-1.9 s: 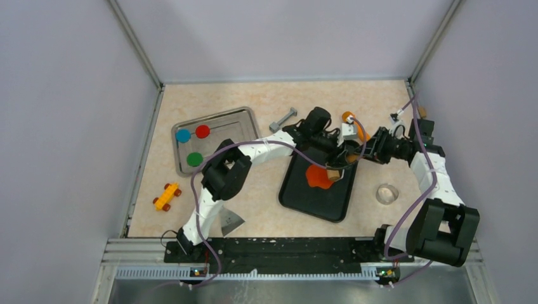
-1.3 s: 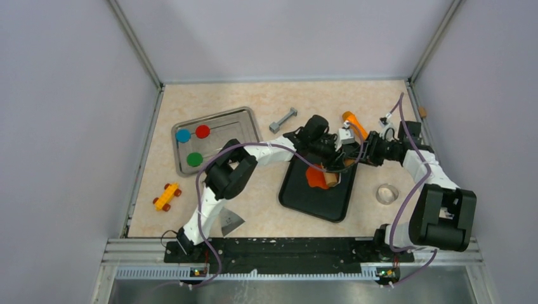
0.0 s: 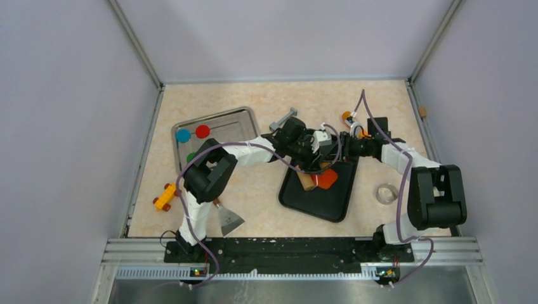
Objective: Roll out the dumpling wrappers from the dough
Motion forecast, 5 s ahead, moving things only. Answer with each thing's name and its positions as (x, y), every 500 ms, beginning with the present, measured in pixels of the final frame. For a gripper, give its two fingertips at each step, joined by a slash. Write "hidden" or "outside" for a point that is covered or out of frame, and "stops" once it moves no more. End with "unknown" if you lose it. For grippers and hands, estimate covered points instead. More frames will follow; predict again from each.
wooden dough roller: (319, 172) (329, 165) (343, 165) (351, 165) (343, 170) (329, 177) (331, 171) (342, 167) (346, 164) (351, 154) (357, 144)
robot's left gripper: (321, 167)/(322, 172) (333, 159)/(335, 164) (351, 161)/(352, 166) (361, 159)/(362, 163) (344, 170)/(345, 175) (327, 178)/(328, 182) (340, 156)/(342, 161) (345, 166)/(347, 170) (354, 165)/(355, 169) (366, 154)/(367, 159) (334, 136)/(338, 148)
robot's right gripper: (324, 160)/(327, 161) (336, 151)/(339, 152) (351, 153)/(355, 154) (360, 150)/(364, 151) (344, 163)/(348, 162) (329, 171)/(332, 171) (341, 148)/(344, 147) (348, 159)/(350, 159) (353, 157)/(357, 157) (364, 146)/(368, 146) (369, 136)/(374, 136)

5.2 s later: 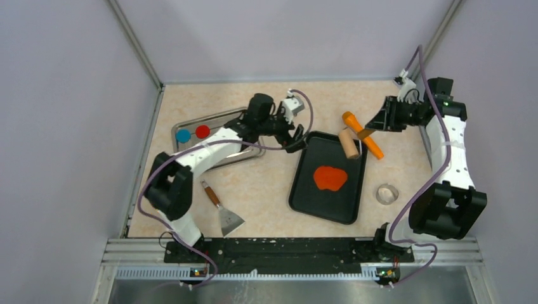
wooden dough roller: (360, 139) (334, 143) (318, 149) (279, 169) (257, 185) (254, 192) stops
metal ring cutter: (387, 194) (387, 194) (387, 194) (387, 194) (387, 194) (387, 194) (389, 195) (391, 197) (393, 199) (391, 199) (384, 183)
robot's left gripper: (298, 130)/(308, 146) (324, 121)/(331, 146) (326, 139)/(328, 146) (289, 168)/(291, 174) (259, 187)/(262, 193) (258, 189)/(262, 197) (268, 173)/(273, 183) stops
robot's right gripper: (366, 126)/(370, 126) (337, 132)/(340, 133) (325, 131)/(327, 132) (344, 134)/(350, 139) (375, 177)/(388, 170) (390, 188)/(400, 183) (391, 192)/(396, 188) (393, 188)/(397, 186) (394, 188)/(400, 184) (395, 191)/(398, 189) (392, 190)/(392, 190)

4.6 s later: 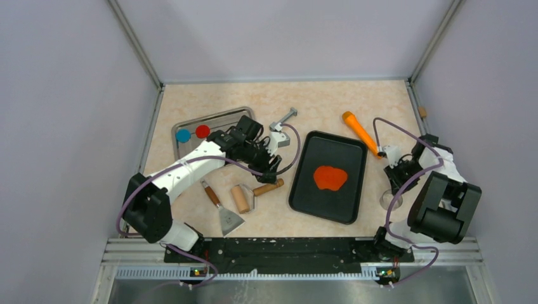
metal ring cutter: (391, 199) (382, 177) (359, 171) (337, 165) (327, 164) (326, 168) (326, 170) (328, 173) stops
robot's left gripper: (271, 174)/(276, 183) (271, 172)/(276, 180) (293, 141)/(301, 146) (308, 152)/(315, 152) (315, 159)/(320, 159) (319, 163)/(321, 163) (319, 166)/(321, 166) (321, 170)/(322, 170) (322, 172)/(323, 172) (321, 172)/(323, 172) (316, 162)/(320, 161)
robot's right gripper: (394, 194)/(396, 192) (391, 176)/(391, 176) (349, 156)/(349, 156) (334, 159)/(334, 159) (334, 163)/(334, 163) (335, 170)/(335, 170) (335, 170)/(335, 170) (336, 171)/(336, 171) (337, 173)/(337, 173) (337, 173)/(337, 173) (336, 165)/(341, 165)

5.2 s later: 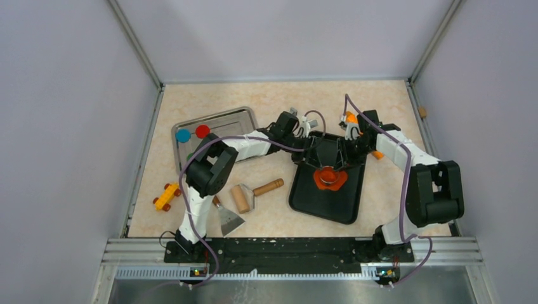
robot's left gripper: (317, 169)/(323, 168) (320, 177)/(323, 177) (319, 180)/(322, 179) (322, 179)/(322, 179) (321, 179)/(321, 179) (319, 177)/(319, 177) stops
robot's right gripper: (335, 170)/(338, 170) (335, 173)/(339, 173) (336, 174)/(339, 174) (338, 176)/(338, 176) (337, 176)/(337, 176) (336, 178)/(336, 178) stops

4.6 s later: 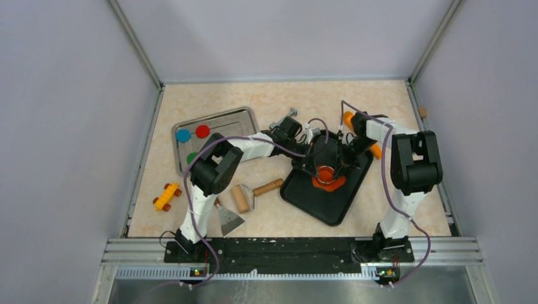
metal ring cutter: (326, 175) (326, 175) (325, 176) (324, 176) (324, 176) (324, 176) (324, 176) (324, 176) (324, 176) (324, 173) (351, 179)
robot's left gripper: (318, 177)/(318, 177) (318, 175)/(318, 175) (318, 171)/(318, 171) (318, 172)/(318, 172) (315, 168)/(317, 168) (294, 135)/(301, 139) (257, 150)/(268, 160) (243, 150)/(255, 159) (242, 151)/(254, 159) (243, 150)/(255, 157) (245, 150)/(257, 156)
robot's right gripper: (334, 178)/(334, 178) (333, 180)/(333, 180) (329, 184)/(329, 184) (331, 183)/(331, 183) (328, 171)/(336, 173) (338, 165)/(347, 163) (332, 166)/(339, 164) (329, 169)/(332, 168) (330, 170)/(331, 170) (331, 168)/(331, 168) (395, 161)/(395, 161)

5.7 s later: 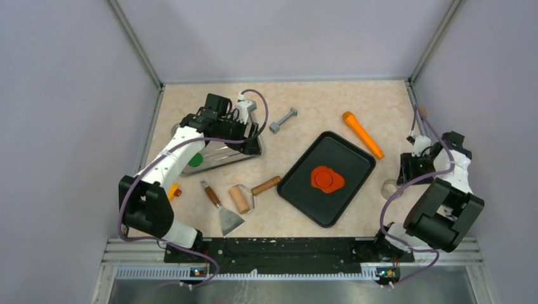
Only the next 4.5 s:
robot's left gripper: (247, 147)/(260, 152) (241, 145)/(254, 151) (230, 145)/(244, 149) (230, 146)/(243, 149) (230, 145)/(243, 148) (230, 146)/(243, 148) (230, 146)/(243, 147) (232, 146)/(244, 147) (233, 145)/(245, 146) (261, 155)/(271, 160)
robot's right gripper: (399, 183)/(409, 183) (345, 163)/(356, 146) (316, 186)/(317, 166) (309, 183)/(312, 164) (310, 182)/(313, 162) (310, 179)/(313, 166) (311, 176)/(312, 173) (312, 180)/(313, 178) (321, 173)/(322, 170) (322, 181)/(333, 165)

